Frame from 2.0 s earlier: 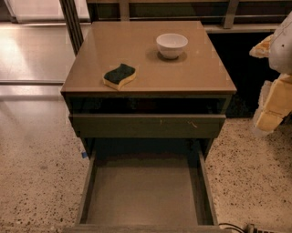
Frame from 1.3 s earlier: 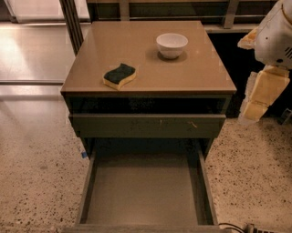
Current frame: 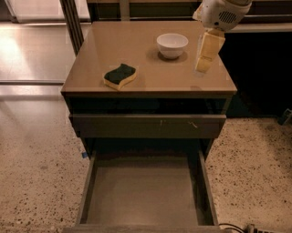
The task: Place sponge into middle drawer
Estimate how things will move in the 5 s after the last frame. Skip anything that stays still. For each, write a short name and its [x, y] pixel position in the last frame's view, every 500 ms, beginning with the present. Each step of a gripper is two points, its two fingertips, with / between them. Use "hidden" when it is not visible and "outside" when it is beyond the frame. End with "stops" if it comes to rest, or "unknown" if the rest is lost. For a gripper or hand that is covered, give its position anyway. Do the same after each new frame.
robot gripper: [199, 75]/[193, 17] [170, 67]/[159, 15] [136, 73]/[120, 24] [135, 77]/[119, 31] [132, 87]/[118, 47] [129, 87]/[115, 47] [122, 89]/[106, 50] [121, 90]/[106, 51] [122, 91]/[108, 56] [122, 93]/[111, 64] [122, 92]/[114, 76]

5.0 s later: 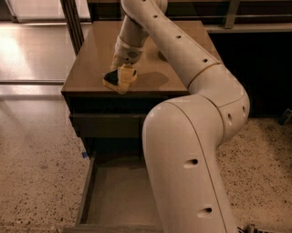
green and yellow sponge: [120, 79] [120, 80] [120, 83] [122, 83] [127, 83] [131, 93] [128, 101] [141, 116] [152, 135] [160, 150] [159, 156]
robot gripper: [122, 92]/[114, 76] [122, 92]/[115, 77] [123, 92]/[116, 79] [125, 92]/[118, 79] [130, 93]/[123, 79] [134, 103]/[125, 88] [132, 112]/[122, 95] [145, 126]/[136, 110] [155, 145]/[147, 130] [161, 160]/[154, 145] [160, 167]/[153, 150]

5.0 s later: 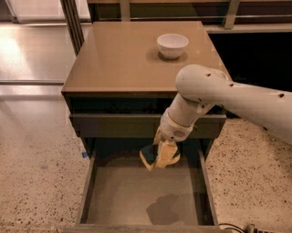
green and yellow sponge: [159, 156] [157, 157] [159, 167] [162, 176] [161, 179] [161, 191] [160, 203] [157, 203] [156, 200] [154, 196] [152, 190]
robot gripper: [160, 167]/[153, 150] [157, 168]/[151, 151] [158, 177]/[153, 161] [160, 186]/[156, 171] [158, 188]/[155, 173] [157, 200]/[154, 185] [154, 213]/[152, 198] [151, 212]/[150, 197] [150, 209]/[149, 195] [146, 204]/[147, 191] [145, 198]/[146, 187]

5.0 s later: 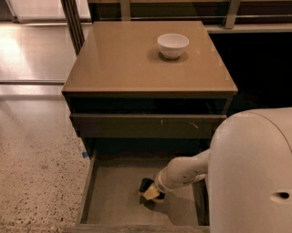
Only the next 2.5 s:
green and yellow sponge: [152, 190] [151, 191] [146, 194] [147, 195] [147, 195] [147, 192]
robot gripper: [145, 198]/[146, 187] [144, 199]/[144, 187] [140, 201]/[141, 190] [140, 201]/[141, 190] [140, 202]/[141, 191] [137, 206]/[141, 185]

